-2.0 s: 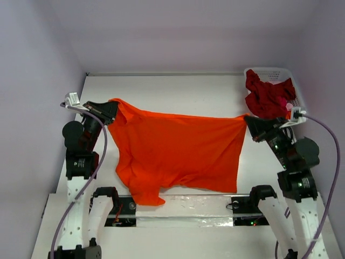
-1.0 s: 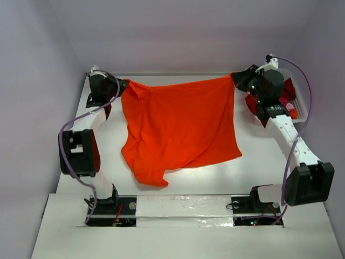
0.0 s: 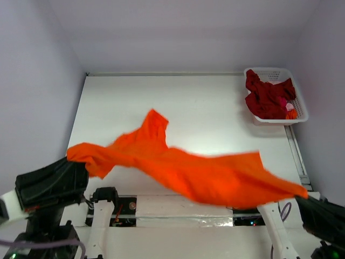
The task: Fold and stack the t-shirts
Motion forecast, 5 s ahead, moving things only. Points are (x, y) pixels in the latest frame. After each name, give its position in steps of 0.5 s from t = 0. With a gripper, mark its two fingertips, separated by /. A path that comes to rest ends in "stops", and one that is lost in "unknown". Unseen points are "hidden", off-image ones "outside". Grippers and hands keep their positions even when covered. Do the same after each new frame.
orange t-shirt: (182, 168) (180, 201) (175, 173) (170, 144) (167, 127) (167, 128) (167, 128) (167, 130) (168, 132) stops
robot's left gripper: (86, 137)/(87, 140) (99, 95)/(100, 96) (122, 92)/(123, 91) (124, 78)/(124, 77) (127, 85)/(128, 84) (128, 90)/(129, 89) (126, 92)/(127, 91) (127, 98)/(128, 97) (132, 107)/(133, 106) (130, 109)/(131, 108) (131, 112)/(131, 111)
robot's right gripper: (302, 185)/(302, 185) (270, 114)/(270, 114) (229, 87)/(229, 87) (219, 75)/(219, 75) (212, 76)/(212, 76) (214, 82)/(214, 82) (213, 82)/(213, 82) (217, 84)/(217, 84) (218, 95)/(218, 95) (219, 92)/(219, 92) (220, 97)/(220, 97)

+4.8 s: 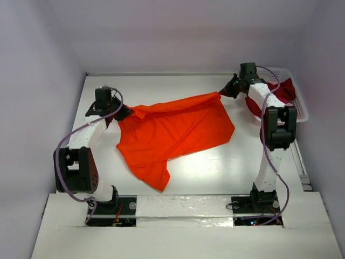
robot's left gripper: (131, 112)/(132, 111) (130, 113)/(131, 112) (129, 116)/(130, 115) (132, 122)/(132, 121) (132, 130)/(133, 130) (127, 146)/(139, 133) (124, 129)/(132, 121) (131, 137)/(132, 136) (130, 127)/(131, 126) (133, 129)/(134, 129) (135, 131)/(136, 130)
robot's right gripper: (220, 93)/(220, 93) (220, 99)/(220, 99) (220, 98)/(220, 98) (219, 101)/(219, 101) (220, 100)/(220, 100) (216, 97)/(226, 107) (227, 88)/(232, 92) (224, 109)/(224, 109) (213, 97)/(213, 97) (210, 107)/(210, 107) (209, 116)/(209, 116)

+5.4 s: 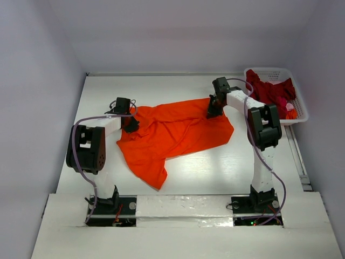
robot's left gripper: (136, 129)/(137, 128) (132, 125)/(133, 124) (132, 123)/(133, 122) (135, 118)/(136, 117) (136, 116)/(137, 116) (132, 118)/(142, 111) (118, 105)/(135, 94) (123, 136)/(138, 124) (120, 160)/(133, 145) (128, 168)/(138, 151) (122, 152)/(132, 136)
robot's right gripper: (207, 118)/(207, 118) (209, 123)/(209, 123) (210, 121)/(210, 121) (211, 120)/(211, 120) (212, 115)/(212, 115) (213, 110)/(213, 110) (216, 98)/(224, 102) (215, 106)/(226, 111) (217, 105)/(228, 110) (216, 108)/(226, 113) (217, 111)/(222, 114)

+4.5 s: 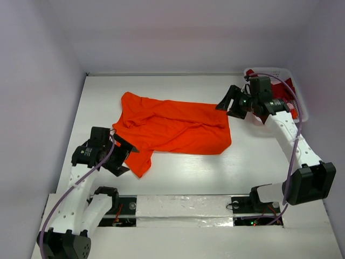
orange t-shirt: (167, 129) (167, 129) (167, 129) (167, 129) (167, 129) (170, 128) (176, 127) (178, 127) (181, 127) stops
robot's left gripper: (129, 168)/(138, 151) (121, 147)/(131, 133) (129, 127)/(130, 125) (126, 122)/(128, 120) (125, 116)/(127, 114) (124, 117)/(127, 115) (124, 117)/(127, 115) (125, 135)/(129, 131) (124, 148)/(136, 138) (145, 180)/(155, 173) (158, 172)/(168, 169)
robot's right gripper: (216, 108)/(226, 113) (218, 112)/(220, 113) (197, 129)/(197, 129) (187, 131)/(187, 131) (187, 134)/(187, 134) (194, 132)/(194, 132) (202, 130)/(202, 130) (203, 129)/(203, 129) (201, 122)/(216, 126) (200, 113)/(216, 117) (200, 115)/(215, 119)

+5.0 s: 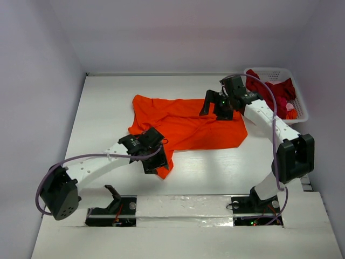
robot's left gripper: (158, 172)/(168, 169) (152, 176)/(161, 172) (153, 180)/(161, 175) (153, 178)/(161, 172) (153, 178)/(159, 172) (158, 174)/(162, 170) (156, 170)/(158, 168) (152, 169)/(160, 162) (149, 176)/(157, 170) (157, 172)/(163, 167) (159, 170)/(160, 169)
robot's right gripper: (200, 115)/(215, 119) (200, 115)/(215, 119) (201, 117)/(216, 121) (201, 117)/(216, 121) (200, 117)/(215, 121) (200, 117)/(215, 121) (206, 122)/(220, 126) (210, 126)/(224, 132) (210, 125)/(224, 131) (210, 124)/(224, 130) (210, 122)/(224, 129)

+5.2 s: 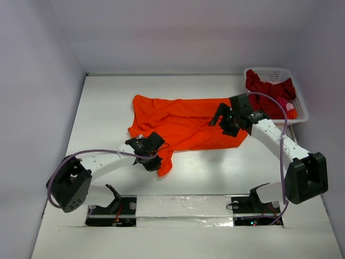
robot's left gripper: (158, 167)/(159, 167) (154, 162)/(155, 161) (145, 154)/(146, 153) (143, 152)/(144, 151) (138, 148)/(139, 148) (136, 145)/(137, 144) (136, 144)/(137, 143) (136, 140)/(138, 139) (136, 140)/(137, 139) (135, 140)/(136, 139) (134, 136)/(135, 135)
robot's right gripper: (209, 125)/(222, 132) (218, 129)/(229, 139) (232, 125)/(242, 136) (234, 136)/(243, 147) (231, 133)/(238, 145) (230, 138)/(237, 149) (230, 140)/(236, 149) (228, 142)/(233, 150) (229, 145)/(231, 147) (231, 144)/(231, 144) (228, 136)/(228, 136)

